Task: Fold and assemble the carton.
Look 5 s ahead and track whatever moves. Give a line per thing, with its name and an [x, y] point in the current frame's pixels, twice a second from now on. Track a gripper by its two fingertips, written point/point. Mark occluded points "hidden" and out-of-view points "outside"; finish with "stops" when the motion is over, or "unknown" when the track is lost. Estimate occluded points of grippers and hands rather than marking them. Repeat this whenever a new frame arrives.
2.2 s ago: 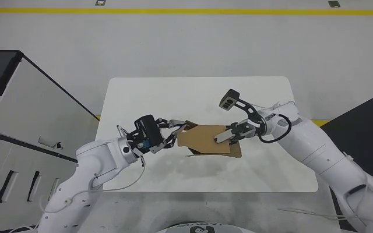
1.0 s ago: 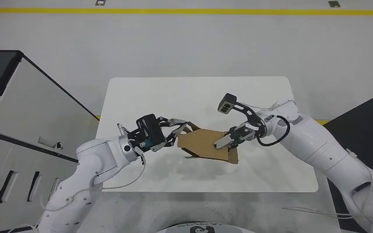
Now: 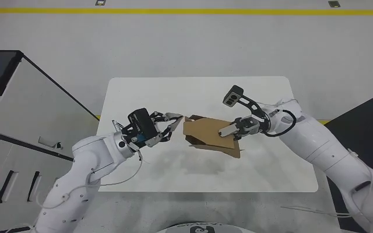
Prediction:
brown cardboard carton: [212, 136] [214, 130] [214, 130] [214, 125] [211, 127] stops
robot's left gripper: [185, 117]/[185, 118] [185, 123]/[185, 123] [197, 132]/[197, 133] [198, 135]/[198, 136] [200, 138]/[200, 138] [199, 138]/[199, 138] [191, 126]/[191, 126] [197, 131]/[197, 132] [200, 135]/[200, 135] stops
robot's right gripper: [218, 137]/[218, 137] [222, 131]/[222, 131] [221, 132]/[220, 133] [220, 124]/[220, 124] [215, 128]/[215, 128] stops

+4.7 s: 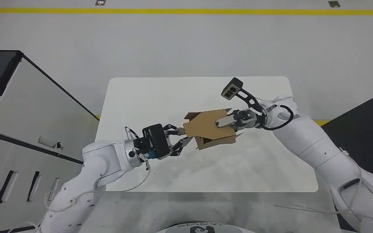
brown cardboard carton: [212, 128] [211, 129] [211, 130] [211, 130] [213, 127] [219, 119] [218, 119] [217, 121] [217, 122] [214, 123] [212, 125]
robot's left gripper: [198, 134]/[198, 134] [201, 138]/[201, 138] [200, 135]/[201, 136] [203, 139]/[203, 139] [200, 134]/[200, 134] [192, 129]/[192, 129] [198, 139]/[198, 139] [201, 137]/[202, 138] stops
robot's right gripper: [215, 127]/[215, 127] [215, 129]/[214, 129] [215, 129]/[215, 129] [215, 129]/[214, 129] [215, 128]/[215, 128] [222, 119]/[222, 119] [222, 115]/[222, 116] [218, 123]/[218, 123] [222, 115]/[222, 115] [216, 121]/[216, 122] [216, 125]/[216, 125]

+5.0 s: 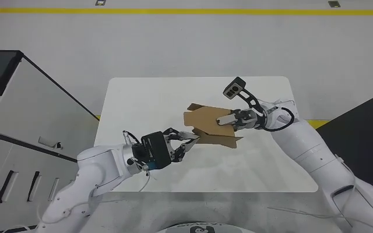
robot's left gripper: [201, 138]/[202, 138] [190, 125]/[190, 126] [192, 125]/[192, 126] [197, 130]/[197, 130] [203, 135]/[203, 135] [195, 126]/[195, 126] [196, 130]/[196, 131] [204, 135]/[204, 135] [205, 134]/[205, 134] [202, 132]/[203, 133] [205, 137]/[205, 137]
robot's right gripper: [216, 125]/[216, 125] [218, 122]/[218, 122] [214, 128]/[213, 128] [209, 131]/[209, 131] [206, 133]/[206, 134] [210, 127]/[210, 127] [219, 113]/[219, 113] [213, 115]/[213, 115] [211, 119]/[210, 119] stops

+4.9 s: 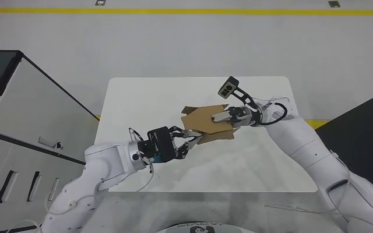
robot's left gripper: [204, 136]/[204, 137] [204, 134]/[204, 134] [204, 135]/[204, 135] [204, 134]/[204, 135] [194, 125]/[194, 126] [195, 126]/[195, 127] [204, 131]/[205, 131] [197, 121]/[197, 121] [185, 112]/[185, 113] [186, 116]/[187, 117] [193, 124]/[193, 124]
robot's right gripper: [211, 122]/[211, 122] [209, 122]/[209, 122] [209, 121]/[209, 121] [209, 122]/[209, 122] [211, 124]/[211, 124] [208, 128]/[208, 128] [206, 129]/[206, 129] [208, 125]/[208, 125] [212, 124]/[211, 124] [212, 127]/[212, 127] [212, 128]/[212, 128]

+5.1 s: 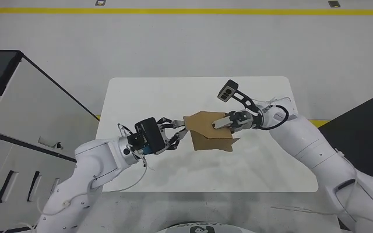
brown cardboard carton: [210, 130] [211, 132] [211, 132] [210, 131] [210, 132] [210, 132] [210, 133] [216, 125] [214, 124] [212, 126] [211, 128]
robot's left gripper: [194, 125]/[195, 126] [201, 133]/[201, 134] [202, 133]/[202, 134] [200, 129]/[200, 129] [203, 133]/[203, 134] [200, 130]/[200, 130] [199, 129]/[199, 130] [193, 126]/[194, 126] [203, 139]/[203, 139] [207, 141]/[207, 141] [207, 141]/[207, 142]

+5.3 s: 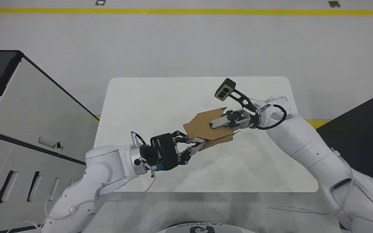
robot's left gripper: [208, 142]/[208, 142] [204, 138]/[205, 139] [190, 123]/[190, 123] [194, 126]/[194, 126] [199, 128]/[199, 129] [197, 130]/[198, 130] [202, 135]/[202, 135] [201, 134]/[201, 135] stops

